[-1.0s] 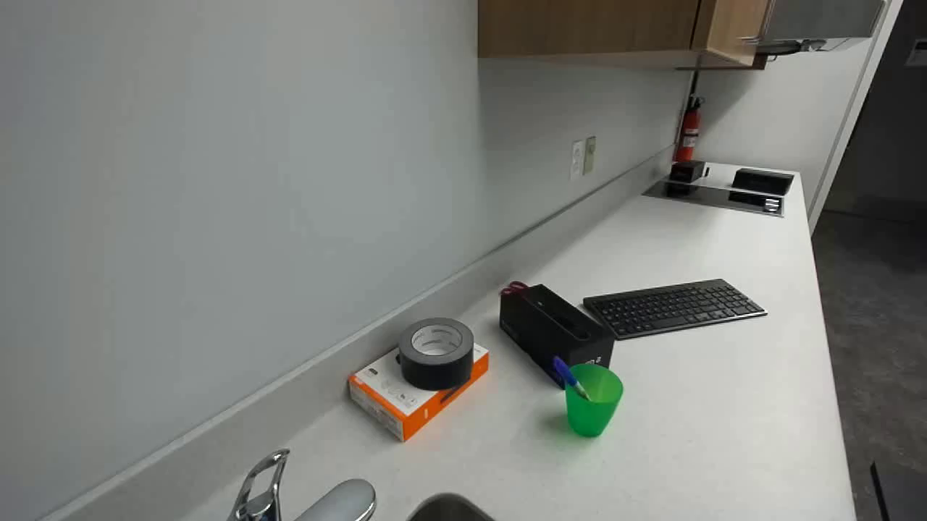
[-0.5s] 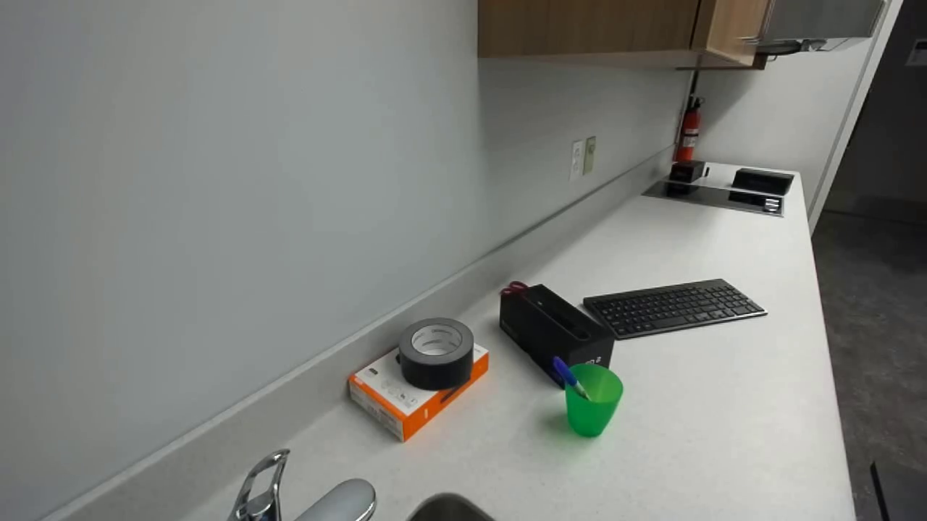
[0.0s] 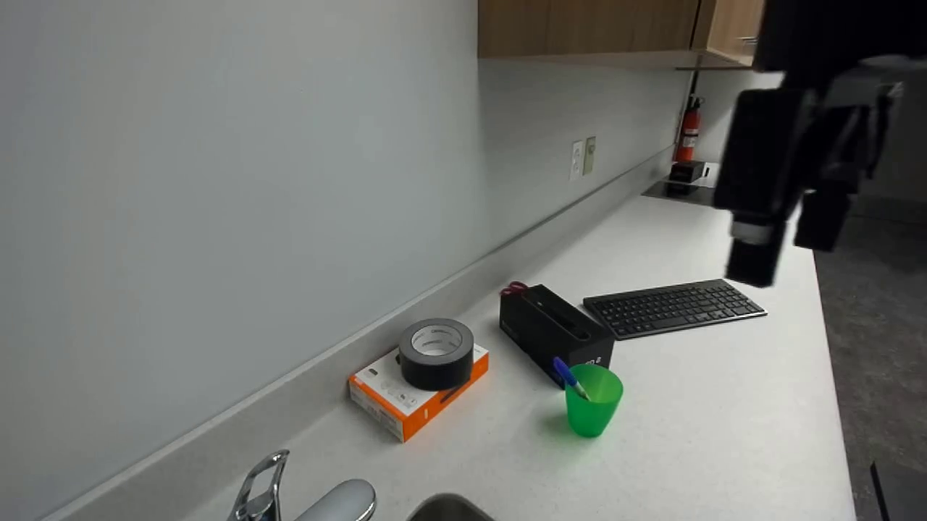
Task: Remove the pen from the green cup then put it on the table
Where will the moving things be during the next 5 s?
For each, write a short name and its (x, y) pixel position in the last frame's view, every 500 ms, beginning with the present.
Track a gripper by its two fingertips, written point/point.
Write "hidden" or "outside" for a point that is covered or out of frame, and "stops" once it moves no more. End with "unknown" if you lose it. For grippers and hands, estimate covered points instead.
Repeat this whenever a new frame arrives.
pen with blue cap: (579, 392) (579, 392) (579, 392) (579, 392) (579, 392) (579, 392) (579, 392) (580, 392) (582, 391) (583, 386) (607, 353)
green plastic cup: (592, 401) (592, 401) (592, 401) (592, 401) (592, 401) (592, 401) (592, 401) (592, 401) (590, 407) (582, 427) (582, 427)
gripper: (813, 243)/(751, 273) (728, 265)/(661, 283) (708, 261)/(643, 278) (636, 301)/(581, 324) (617, 322)/(562, 344) (615, 337)/(560, 359) (595, 353)/(540, 374) (579, 359)/(538, 374) (567, 357)/(559, 360) (567, 346)/(561, 348) (583, 300)/(576, 301)

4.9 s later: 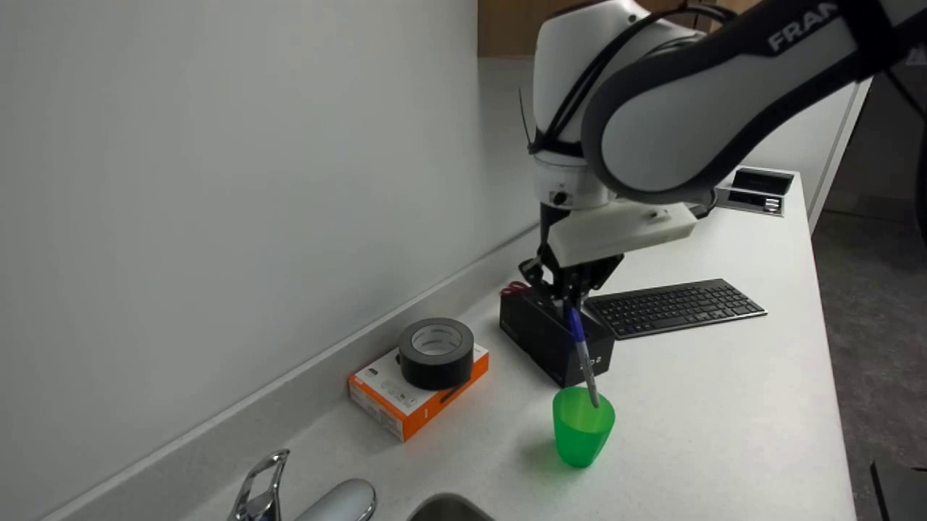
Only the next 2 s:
pen with blue cap: (585, 357) (662, 346) (688, 407) (707, 434) (717, 433)
gripper: (571, 314)/(564, 316) (644, 302)/(637, 304) (671, 370)/(665, 373) (664, 397)/(653, 404) (669, 379)/(631, 402)

